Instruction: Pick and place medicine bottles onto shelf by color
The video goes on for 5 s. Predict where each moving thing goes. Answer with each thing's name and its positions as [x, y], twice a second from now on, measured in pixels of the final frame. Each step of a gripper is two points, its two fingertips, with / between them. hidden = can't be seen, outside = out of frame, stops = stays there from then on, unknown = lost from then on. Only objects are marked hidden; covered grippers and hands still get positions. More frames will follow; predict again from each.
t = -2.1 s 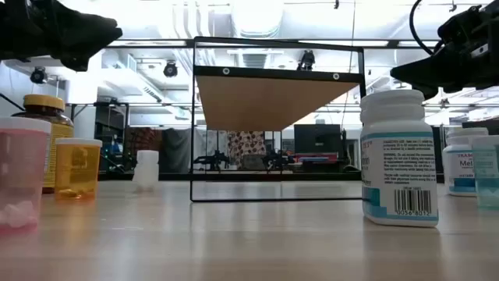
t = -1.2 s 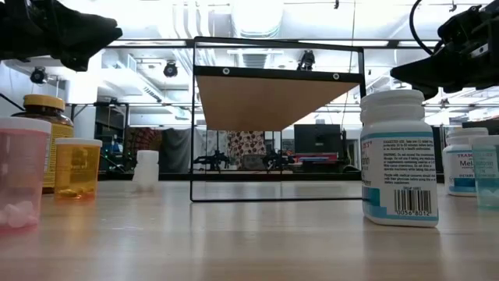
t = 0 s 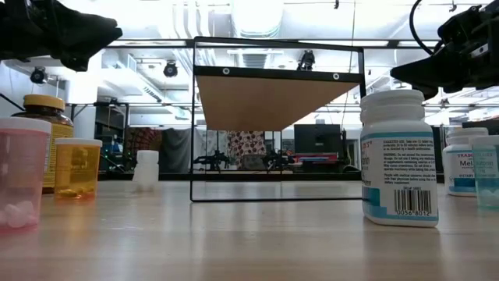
robot's left gripper: [121, 38]/[117, 32] [121, 38]/[117, 32] [113, 6]/outside outside stops
robot's right gripper: [388, 94]/[388, 94] [391, 91]/[391, 91] [384, 60]/[384, 60] [379, 22]/[379, 22] [389, 53]/[389, 53] [427, 76]/[427, 76] [489, 90]/[488, 90] outside/[490, 110] [467, 121]/[449, 121] [470, 138]/[452, 134] [469, 146]/[456, 143]

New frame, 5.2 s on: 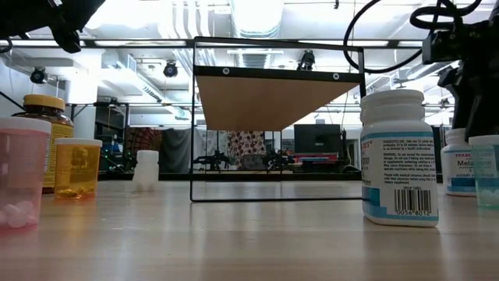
white melatonin bottle with blue label: [466, 162] [416, 105] [366, 47] [310, 71] hidden hidden hidden hidden hidden hidden hidden
robot's right gripper: [469, 146]/[458, 143] [448, 100]/[443, 102] [359, 32]/[361, 36] [294, 56]/[302, 57] [274, 81]/[283, 83] [268, 90]/[278, 91] [267, 93]/[280, 94] [279, 79]/[289, 80] [287, 99]/[287, 99] [280, 97]/[280, 97] [277, 58]/[277, 58]

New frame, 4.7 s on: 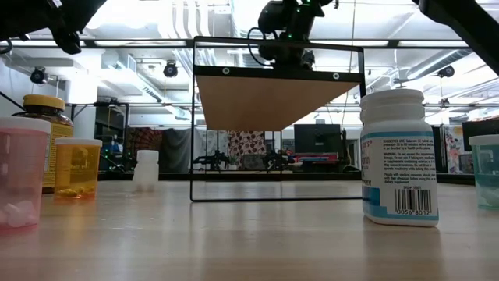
amber fish oil bottle with yellow cap: [42, 144] [42, 144] [42, 144] [42, 144] [42, 144] [42, 144] [42, 144] [45, 144] [51, 144] stops
robot's left gripper: outside outside outside [172, 3]/outside [77, 65]/[90, 59] [36, 85]/[63, 82] [34, 96]/[61, 97] [39, 103]/[57, 106] [59, 88]/[73, 90] [57, 83]/[77, 84] [52, 102]/[81, 106]
robot's right gripper: [279, 95]/[279, 95] [274, 34]/[274, 34] [316, 31]/[316, 31] [342, 58]/[342, 58] [342, 59]/[342, 59] [341, 66]/[341, 66] [340, 69]/[340, 69] [340, 69]/[340, 69] [340, 69]/[340, 69] [341, 71]/[341, 71] [343, 74]/[343, 74]

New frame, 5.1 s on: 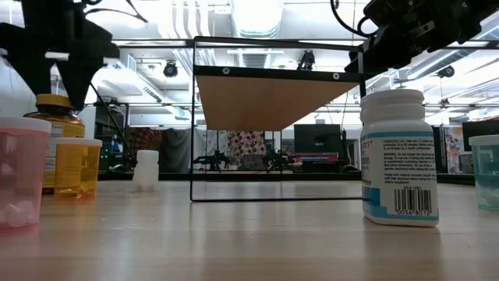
amber fish oil bottle with yellow cap: [53, 144] [56, 144] [87, 141] [94, 142] [94, 142] [94, 142] [95, 142] [123, 92] [195, 44] [238, 56] [256, 62]
orange pill bottle with white lid: [77, 169] [77, 169] [90, 169] [94, 169] stops
robot's left gripper: [49, 106]/[77, 111] [60, 108]/[78, 110] [82, 80]/[92, 79] [105, 69]/[112, 66] [105, 77]/[134, 57] [82, 98]/[113, 93] [94, 107]/[111, 106] [113, 52]/[127, 47] [211, 10]/[210, 1] [234, 46]/[231, 41] [235, 48]/[231, 41]

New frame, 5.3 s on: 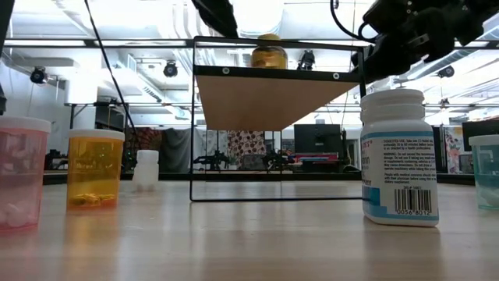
amber fish oil bottle with yellow cap: [269, 66] [270, 66] [270, 66] [270, 66] [269, 66] [268, 66] [267, 65] [267, 65] [262, 66] [254, 70] [246, 74]
robot's left gripper: [237, 40]/[233, 28] [230, 52]/[223, 48] [229, 46]/[224, 48] [234, 43]/[236, 44] [245, 65]/[248, 69] [245, 69]/[247, 71] [238, 74]/[239, 73] [237, 69]/[238, 68] [233, 73]/[234, 73] [231, 69]/[232, 67] [248, 59]/[251, 58]
robot's right gripper: [342, 85]/[342, 85] [331, 73]/[331, 73] [316, 48]/[316, 48] [297, 71]/[297, 71] [290, 83]/[290, 83] [287, 81]/[287, 81] [283, 90]/[283, 90] [295, 61]/[295, 61] [283, 79]/[283, 79] [264, 67]/[264, 67] [275, 67]/[275, 67]

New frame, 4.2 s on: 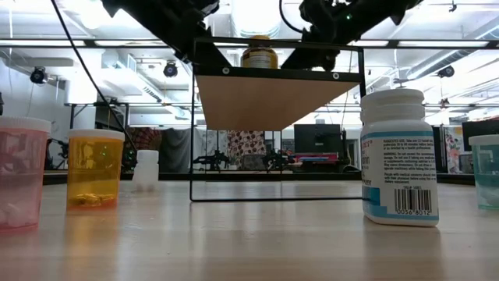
amber fish oil bottle with yellow cap: [260, 67] [251, 72] [243, 76] [239, 80] [238, 81] [231, 84] stops
small translucent white bottle: [146, 171] [146, 171] [146, 171] [146, 171] [146, 171] [146, 171] [146, 171] [146, 171] [146, 171] [152, 159] [192, 73]
robot's left gripper: [231, 72]/[232, 71] [231, 65]/[232, 63] [245, 71]/[248, 72] [244, 68]/[245, 68] [230, 13]/[230, 12] [217, 19]/[217, 18] [169, 97]/[170, 94] [155, 138]/[156, 138] [149, 154]/[150, 156] [156, 143]/[157, 143] [194, 45]/[195, 39]
robot's right gripper: [279, 71]/[279, 71] [267, 74]/[267, 74] [277, 63]/[277, 63] [279, 66]/[279, 66] [253, 77]/[253, 77] [251, 82]/[251, 82] [277, 43]/[277, 43] [286, 50]/[286, 50] [287, 53]/[287, 53] [288, 55]/[288, 55] [290, 60]/[290, 60]

